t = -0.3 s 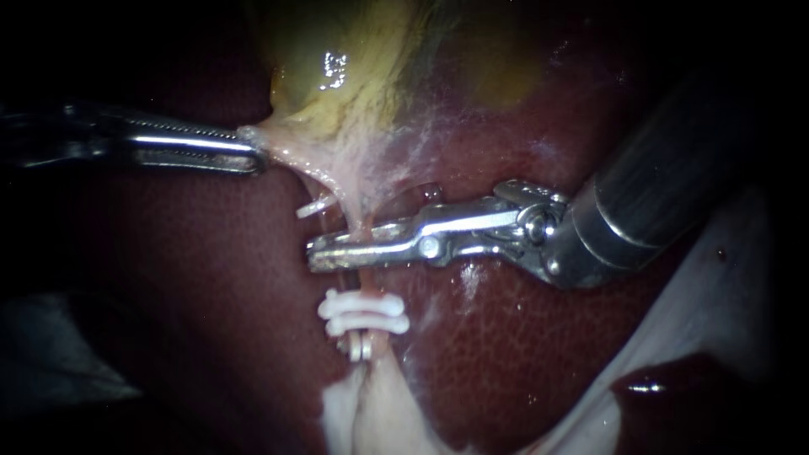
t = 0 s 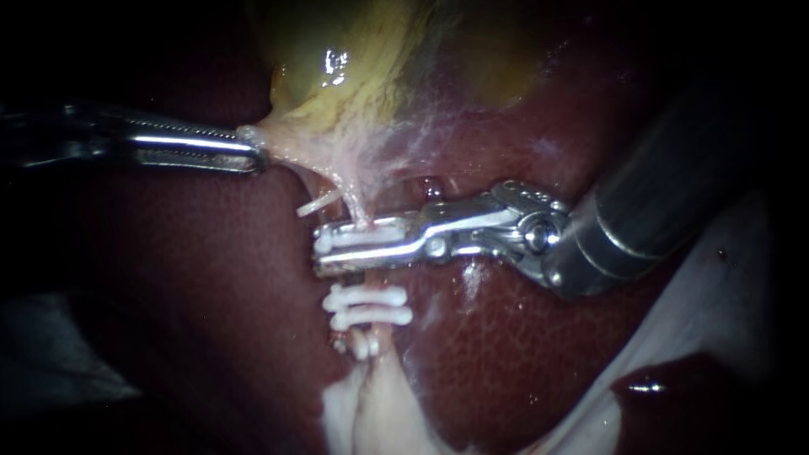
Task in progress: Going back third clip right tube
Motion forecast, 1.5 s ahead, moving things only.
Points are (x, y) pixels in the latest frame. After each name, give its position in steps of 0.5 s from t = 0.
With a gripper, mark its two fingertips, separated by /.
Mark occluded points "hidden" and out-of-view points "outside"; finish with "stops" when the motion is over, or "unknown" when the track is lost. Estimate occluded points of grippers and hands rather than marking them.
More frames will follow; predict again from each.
right gripper: (317, 231)/(316, 267) (370, 216)/(350, 267) (441, 218)/(432, 286) (484, 219)/(482, 297)

